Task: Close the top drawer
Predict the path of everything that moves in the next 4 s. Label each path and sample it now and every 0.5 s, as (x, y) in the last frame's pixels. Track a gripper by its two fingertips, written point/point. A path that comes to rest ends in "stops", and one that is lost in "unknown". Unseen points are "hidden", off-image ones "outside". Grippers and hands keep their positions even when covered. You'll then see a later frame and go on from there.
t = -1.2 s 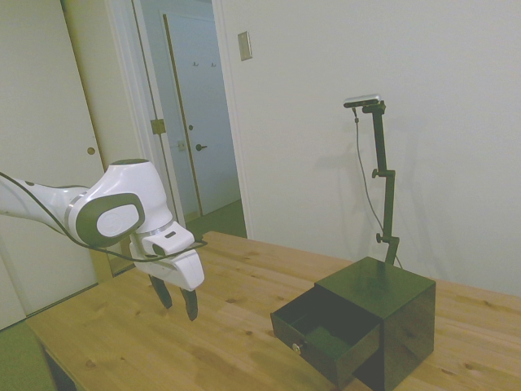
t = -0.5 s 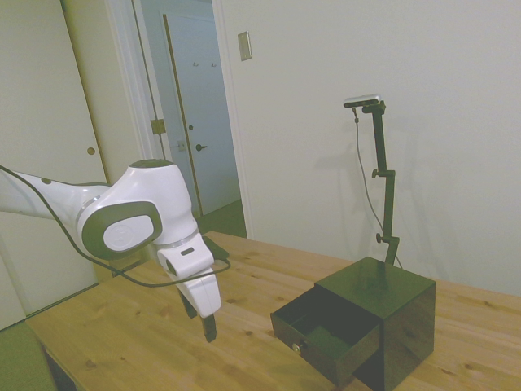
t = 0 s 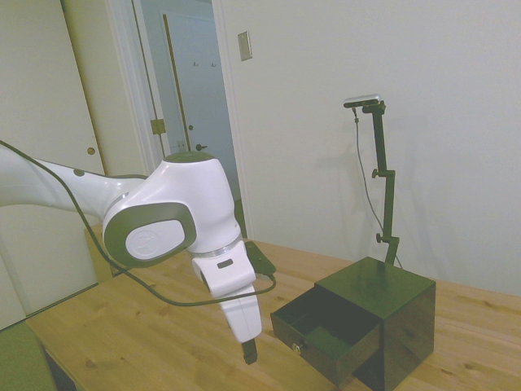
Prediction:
black drawer with metal knob: (326, 332) (326, 332) (326, 332) (326, 332) (328, 331) (336, 326) (345, 320) (354, 313) (364, 307)
gripper: (256, 359)/(240, 327) (271, 351)/(253, 321) (267, 346)/(255, 326) (269, 339)/(266, 334) (285, 333)/(285, 333) (304, 327)/(304, 327) (323, 324)/(323, 324) (342, 317)/(342, 317) (355, 314)/(355, 314)

